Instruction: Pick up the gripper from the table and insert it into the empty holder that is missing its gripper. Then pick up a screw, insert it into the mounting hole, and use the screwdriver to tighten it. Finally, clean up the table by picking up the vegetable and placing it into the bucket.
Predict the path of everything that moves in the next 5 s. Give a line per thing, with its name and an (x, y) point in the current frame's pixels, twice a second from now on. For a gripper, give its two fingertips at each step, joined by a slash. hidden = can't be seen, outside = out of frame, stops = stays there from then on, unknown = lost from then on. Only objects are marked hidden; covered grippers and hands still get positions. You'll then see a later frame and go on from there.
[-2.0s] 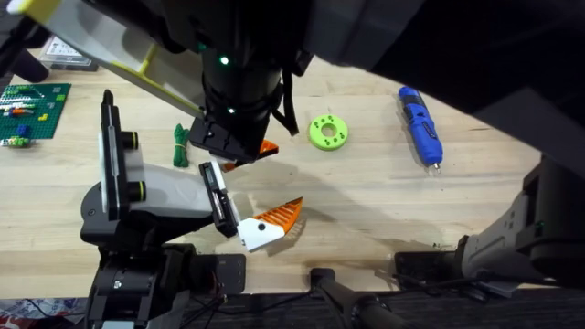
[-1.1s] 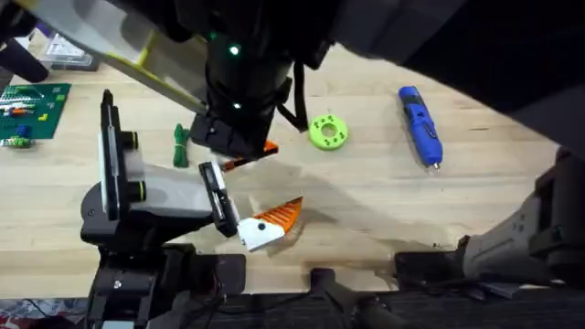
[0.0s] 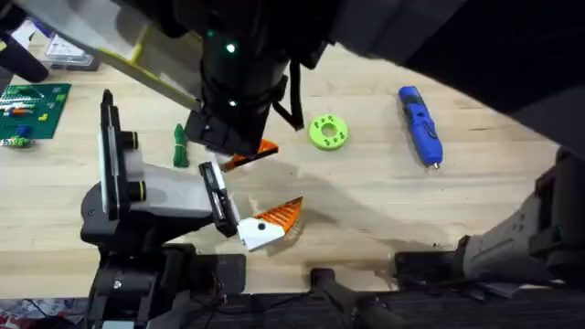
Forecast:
robot's right gripper: (227, 136)/(227, 136) (227, 139)/(227, 139) (231, 143)/(231, 143) (230, 142)/(230, 142) (233, 143)/(233, 143) (231, 146)/(231, 146) (229, 146)/(229, 146) stops

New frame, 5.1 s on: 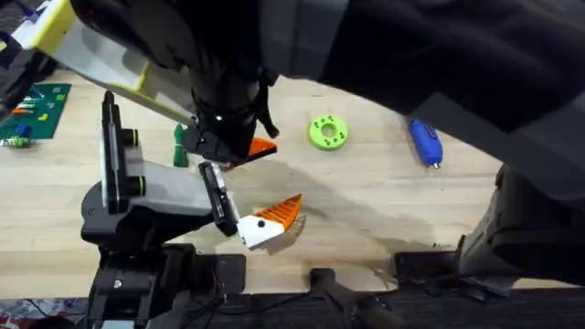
robot's right gripper: (227, 149)/(227, 149) (224, 145)/(224, 145) (219, 139)/(219, 139) (217, 129)/(217, 129) (216, 147)/(227, 115) (220, 154)/(245, 98) (234, 152)/(268, 101) (226, 156)/(263, 110) (225, 164)/(261, 117) (223, 160)/(254, 124) (224, 159)/(250, 130)

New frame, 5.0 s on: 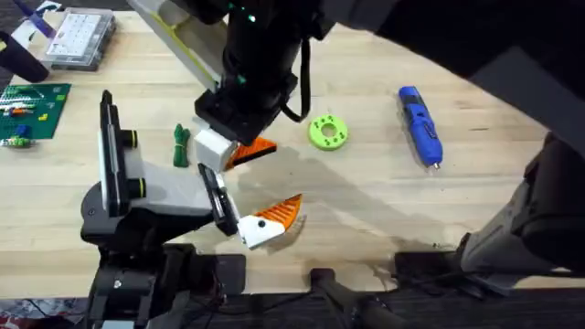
robot's right gripper: (224, 159)/(250, 130) (226, 158)/(247, 134) (229, 155)/(243, 138) (230, 150)/(238, 140) (234, 145)/(234, 145) (231, 143)/(231, 143) (228, 141)/(228, 141) (227, 142)/(227, 142) (227, 148)/(227, 148) stops

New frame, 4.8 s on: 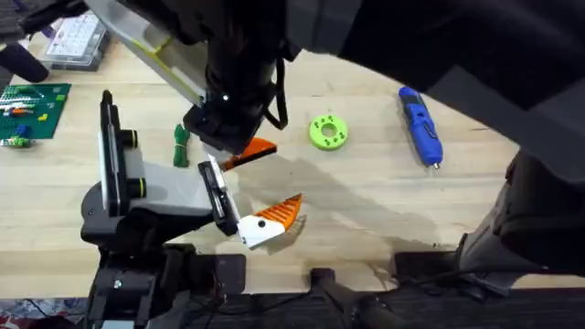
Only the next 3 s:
orange and white gripper finger: (241, 150) (241, 150) (241, 150) (241, 150) (241, 150) (244, 155) (249, 165)
robot's left gripper: (278, 149)/(301, 195) (278, 150)/(301, 195) (278, 149)/(301, 195) (278, 149)/(301, 195) (278, 149)/(301, 195) (278, 149)/(301, 195) (289, 170)/(289, 171)
robot's right gripper: (227, 148)/(227, 148) (228, 149)/(228, 149) (224, 165)/(254, 120) (226, 169)/(256, 122) (254, 120)/(294, 78) (289, 129)/(326, 93) (327, 140)/(366, 102)

